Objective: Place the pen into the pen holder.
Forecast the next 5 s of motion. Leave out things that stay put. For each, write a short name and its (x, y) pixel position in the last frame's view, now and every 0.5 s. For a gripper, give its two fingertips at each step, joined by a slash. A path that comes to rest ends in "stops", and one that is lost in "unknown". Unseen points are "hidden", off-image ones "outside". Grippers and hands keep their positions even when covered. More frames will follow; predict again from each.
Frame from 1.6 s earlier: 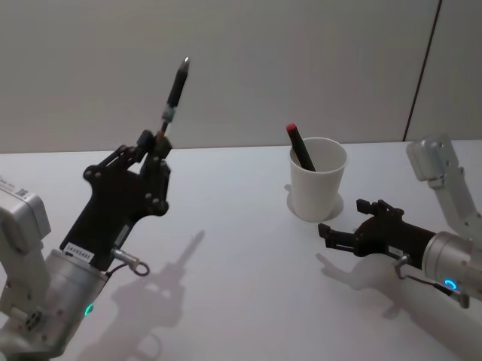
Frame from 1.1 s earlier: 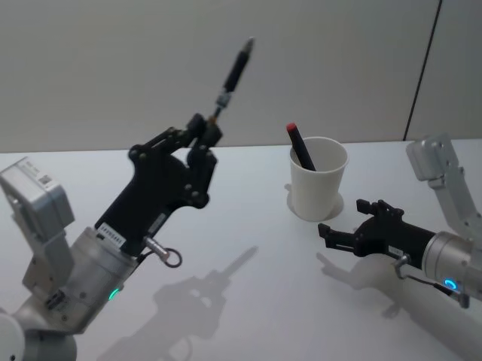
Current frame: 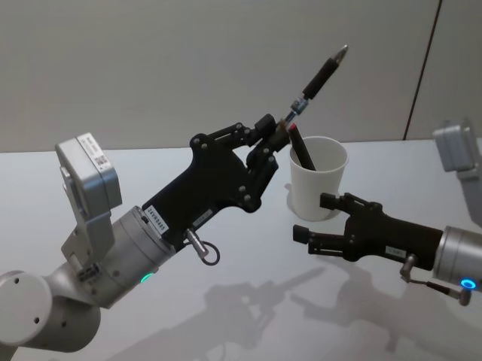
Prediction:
robot's right gripper: (294, 231)/(321, 199) (290, 233)/(307, 195) (312, 205)/(331, 171) (358, 163)/(372, 138) (389, 126)/(389, 110) (373, 104)/(368, 93) (337, 99)/(338, 88) (307, 97)/(313, 87) (292, 99)/(301, 89) (288, 96)/(294, 90) (292, 96)/(294, 94)

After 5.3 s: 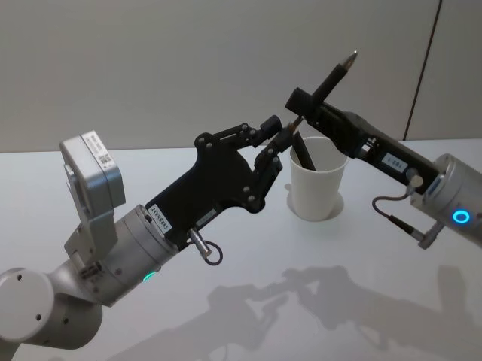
black pen with silver tip: (305, 112) (305, 112) (305, 112) (305, 112) (305, 112) (313, 103) (347, 68) (384, 50) (413, 62) (402, 82) (371, 91)
robot's left gripper: (281, 124)/(289, 133) (281, 124)/(289, 133) (281, 124)/(289, 133) (277, 115)/(298, 137) (267, 105)/(310, 149) (263, 103)/(312, 153) stops
robot's right gripper: (292, 96)/(294, 94) (292, 96)/(294, 94) (292, 96)/(294, 94) (292, 96)/(294, 94) (292, 96)/(294, 94) (299, 87)/(301, 85) (335, 50)/(338, 48) (374, 32)/(379, 30) (400, 47)/(406, 45) (389, 70)/(396, 68) (356, 78)/(363, 76)

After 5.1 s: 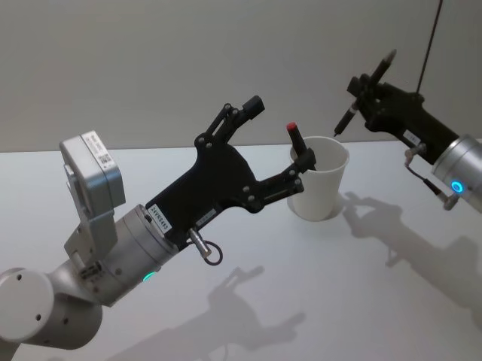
black pen with silver tip: (365, 92) (353, 103) (341, 112) (338, 119) (335, 126) (335, 139) (336, 153) (337, 162) stops
robot's left gripper: (263, 103)/(312, 153) (263, 103)/(312, 153) (263, 103)/(312, 153) (263, 103)/(312, 153) (263, 103)/(312, 153) (263, 103)/(312, 153) (263, 103)/(312, 153) (263, 103)/(312, 153) (261, 103)/(310, 151) (243, 112)/(292, 147) (220, 121)/(268, 149)
robot's right gripper: (353, 80)/(359, 78) (340, 92)/(346, 90) (329, 101)/(335, 99) (327, 104)/(333, 102) (324, 106)/(330, 104) (314, 108)/(335, 101) (306, 112)/(344, 98) (316, 90)/(358, 74) (358, 54)/(407, 35) (360, 91)/(409, 72) (366, 141)/(416, 124)

